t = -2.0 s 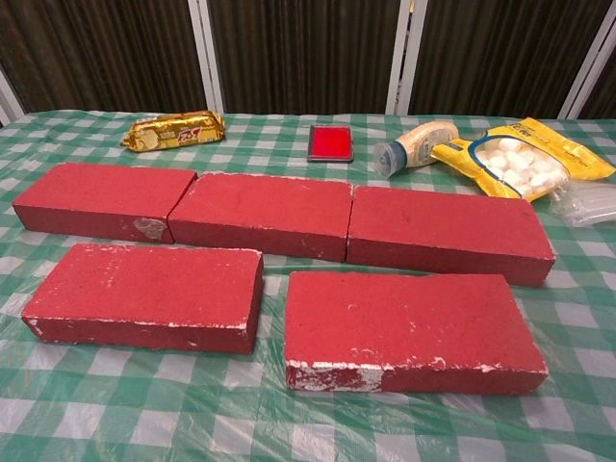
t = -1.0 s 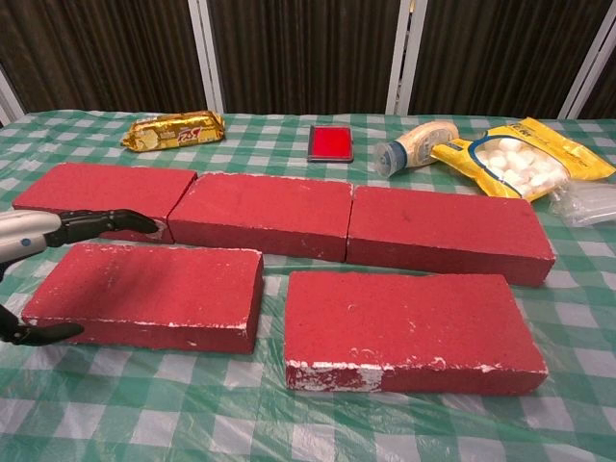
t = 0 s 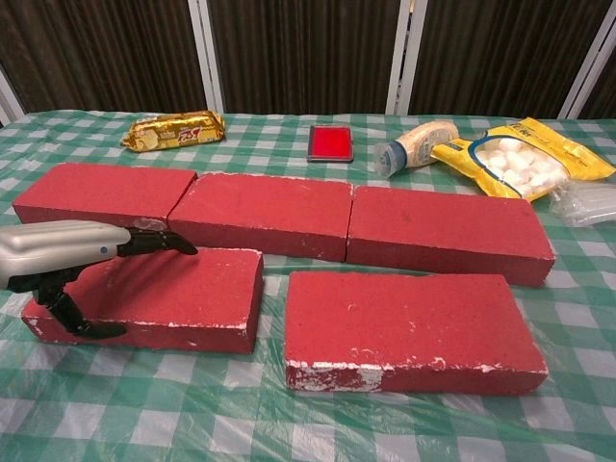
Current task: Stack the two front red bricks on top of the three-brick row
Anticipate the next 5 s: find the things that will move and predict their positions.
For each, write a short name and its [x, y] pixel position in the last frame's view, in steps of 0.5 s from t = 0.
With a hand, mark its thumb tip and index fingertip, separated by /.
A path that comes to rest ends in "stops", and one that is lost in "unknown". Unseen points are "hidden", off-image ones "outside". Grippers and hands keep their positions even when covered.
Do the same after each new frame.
red brick: [147, 297] [142, 291] [137, 291] [138, 290] [137, 290] [131, 288] [129, 273] [151, 208] [192, 175] [203, 173] [194, 170]
left robot hand: [126, 330]/[197, 252] [125, 325]/[193, 250] [119, 322]/[188, 250] [120, 320]/[189, 246] [118, 320]/[188, 247] [114, 316]/[183, 244] [111, 305]/[180, 226] [128, 241]/[196, 161] [167, 200]/[232, 132] [181, 191]/[243, 136] [175, 188]/[234, 136]

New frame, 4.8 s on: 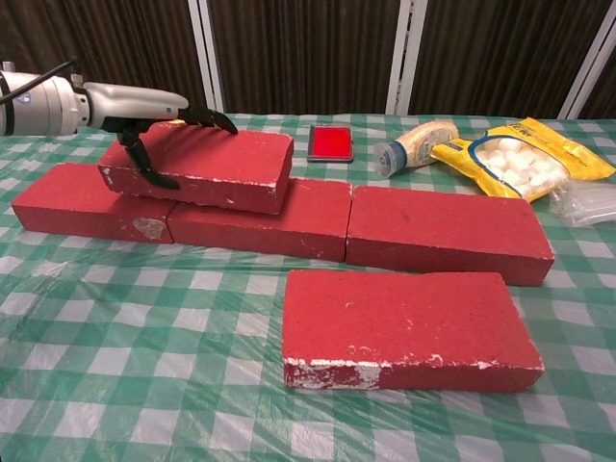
red brick: [197, 167] [188, 174] [182, 179] [180, 181] [178, 181] stops
left robot hand: [179, 186]/[237, 133] [170, 192]/[229, 141] [164, 198]/[223, 146] [162, 199]/[222, 148] [160, 199]/[219, 149] [157, 200]/[217, 150] [156, 201]/[215, 150] [154, 202]/[213, 152] [151, 197]/[211, 146] [111, 190]/[173, 125] outside

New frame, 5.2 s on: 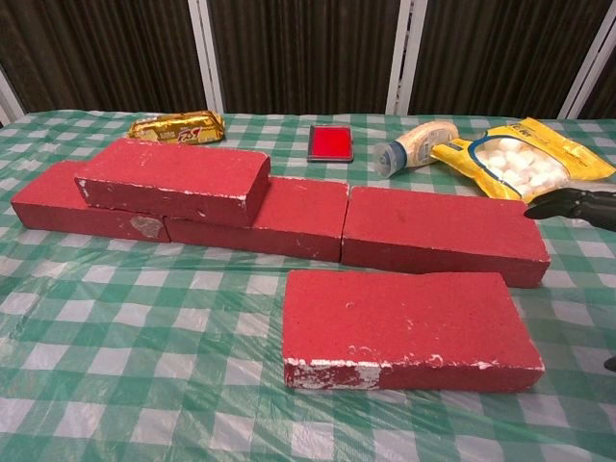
red brick with white chipped patch: [406, 330] [406, 330] [406, 330] [406, 330] [407, 330] [411, 332] [424, 280] [437, 167] [377, 163] [351, 187] [342, 192]
right robot hand: [605, 364]/[525, 215] [511, 373]/[444, 240] [462, 381]/[411, 257] [426, 376]/[391, 263] [417, 381]/[385, 270] [418, 378]/[387, 275] [431, 327]/[404, 218] [433, 199]/[434, 118] [373, 187]/[377, 120] [348, 211]/[352, 144] [339, 217]/[343, 150]

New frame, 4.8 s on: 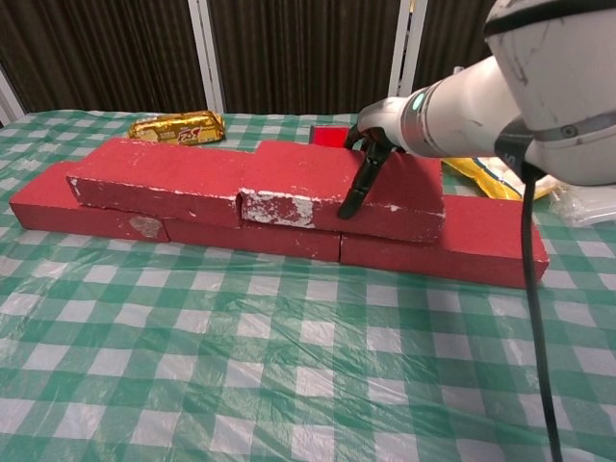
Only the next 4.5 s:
red brick with white chipped patch: [343, 191] [340, 195] [343, 198] [343, 198] [343, 198] [343, 198] [343, 198] [333, 197] stops
right robot hand: [340, 216]/[345, 148] [337, 219]/[342, 152] [337, 220]/[338, 149] [353, 188]/[349, 112] [523, 161]/[494, 100] [499, 190]/[474, 159] [475, 211]/[450, 187] [454, 218]/[431, 194] [479, 205]/[455, 161] [501, 194]/[476, 136]

